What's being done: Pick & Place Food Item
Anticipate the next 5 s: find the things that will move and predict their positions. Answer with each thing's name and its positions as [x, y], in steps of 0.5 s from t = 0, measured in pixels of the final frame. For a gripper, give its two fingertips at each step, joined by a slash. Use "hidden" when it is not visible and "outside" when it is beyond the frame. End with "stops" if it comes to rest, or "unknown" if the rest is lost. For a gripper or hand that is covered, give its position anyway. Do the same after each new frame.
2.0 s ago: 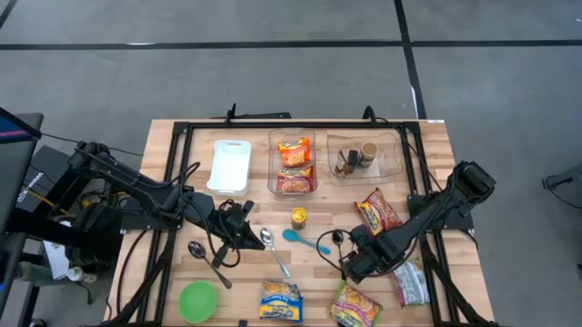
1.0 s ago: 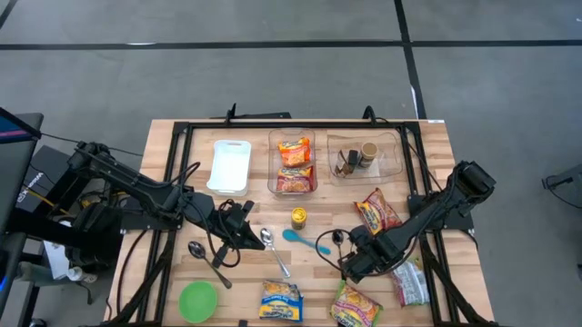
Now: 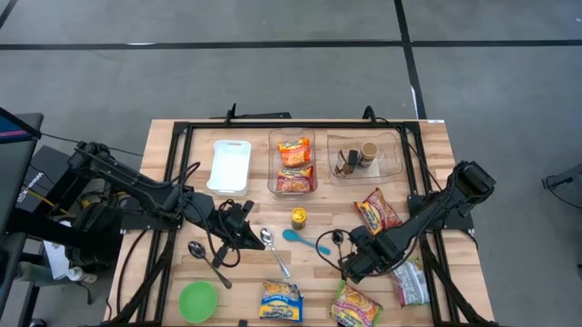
black-capped spice jar: hidden hidden hidden hidden hidden hidden [349, 218] [374, 166] hidden [383, 159] [381, 163]
robot's right gripper: [356, 263]/[367, 258] [356, 263]/[367, 258] [356, 263]/[367, 258] [356, 263]/[367, 258] [354, 263]/[365, 257] [348, 253]/[356, 244] [350, 218]/[357, 210] [378, 174]/[389, 169] [382, 156]/[394, 154] [379, 160]/[391, 158] [377, 163]/[389, 161]

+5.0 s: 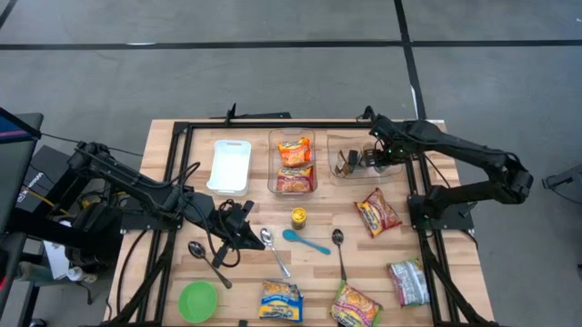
robot's right gripper: [377, 163]/[389, 161] [377, 169]/[387, 168] [374, 167]/[386, 166] [374, 167]/[387, 166] [374, 167]/[387, 165] [376, 163]/[390, 161] [379, 158]/[393, 156] [368, 169]/[381, 163] [363, 192]/[375, 183] [357, 204]/[368, 195] [351, 211]/[360, 202]

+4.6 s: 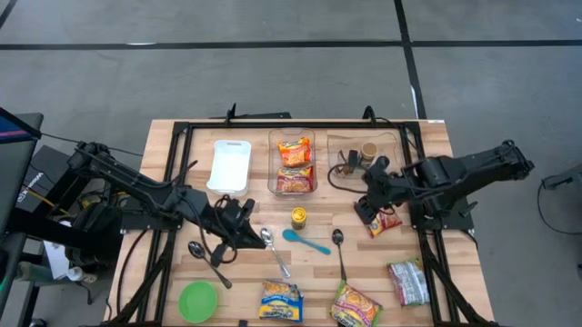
robot's left gripper: [266, 247]/[266, 247] [268, 239]/[268, 239] [264, 231]/[264, 231] [265, 231]/[265, 231] [266, 232]/[266, 232] [260, 229]/[260, 229] [255, 228]/[258, 229] [255, 224]/[260, 226] [256, 228]/[262, 230] [259, 229]/[265, 232] [260, 233]/[266, 236]
robot's right gripper: [355, 207]/[365, 198] [351, 210]/[360, 201] [349, 201]/[359, 191] stops

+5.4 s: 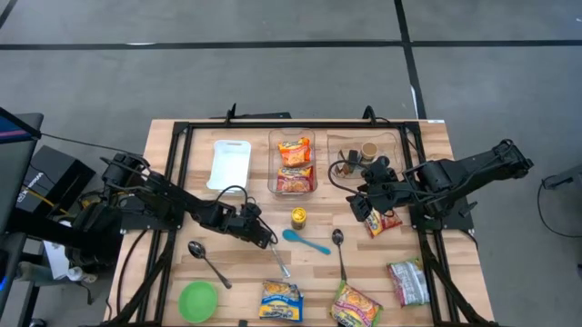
silver spoon: [275, 251] [275, 252] [275, 254] [276, 256] [280, 255] [282, 235] [265, 205] [248, 176] [231, 153] [220, 160] [218, 166]
robot's left gripper: [261, 233]/[266, 236] [263, 233]/[264, 234] [264, 233]/[264, 233] [268, 232]/[268, 233] [272, 232]/[272, 232] [271, 211]/[271, 211] [246, 176]/[246, 176] [228, 142]/[228, 142] [217, 131]/[217, 131] [210, 141]/[210, 141] [216, 147]/[216, 147]

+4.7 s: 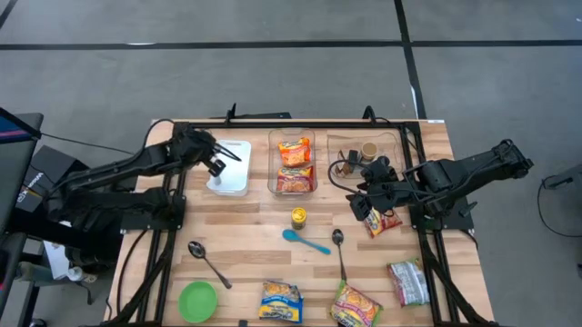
silver spoon: [216, 164] [219, 167] [222, 168] [230, 170] [236, 171] stops
robot's left gripper: [213, 144]/[213, 144] [217, 147]/[217, 147] [219, 149]/[219, 149] [223, 150]/[225, 152] [231, 151]/[234, 153] [257, 166]/[257, 166] [261, 197]/[261, 197] [265, 231]/[265, 231] [270, 242]/[270, 242] stops
robot's right gripper: [347, 197]/[357, 187] [347, 197]/[357, 187] [347, 197]/[357, 187] [347, 197]/[357, 187] [347, 197]/[357, 187] [347, 197]/[357, 187] [347, 197]/[357, 187] [347, 197]/[357, 188] [347, 203]/[357, 194] [348, 208]/[358, 200] [345, 222]/[357, 216]

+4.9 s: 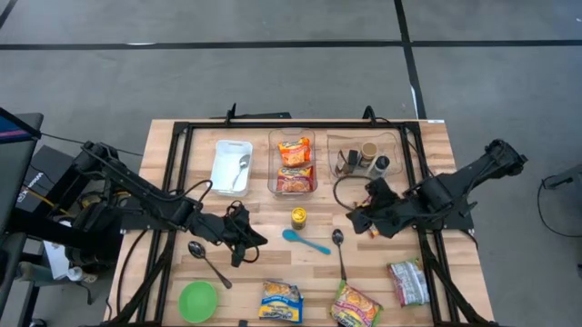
dark metal spoon: [340, 253] [340, 253] [340, 253] [340, 253] [340, 253] [340, 253] [339, 251] [338, 249] [336, 247] [330, 232] [319, 210]
robot's right gripper: [347, 216]/[359, 210] [337, 239]/[352, 236] [336, 253]/[348, 250] [339, 255]/[347, 253] [338, 257]/[346, 255] [338, 258]/[344, 257] [341, 258]/[343, 257] [341, 257]/[342, 257] [341, 250]/[341, 250] [335, 236]/[335, 236] [319, 213]/[319, 213]

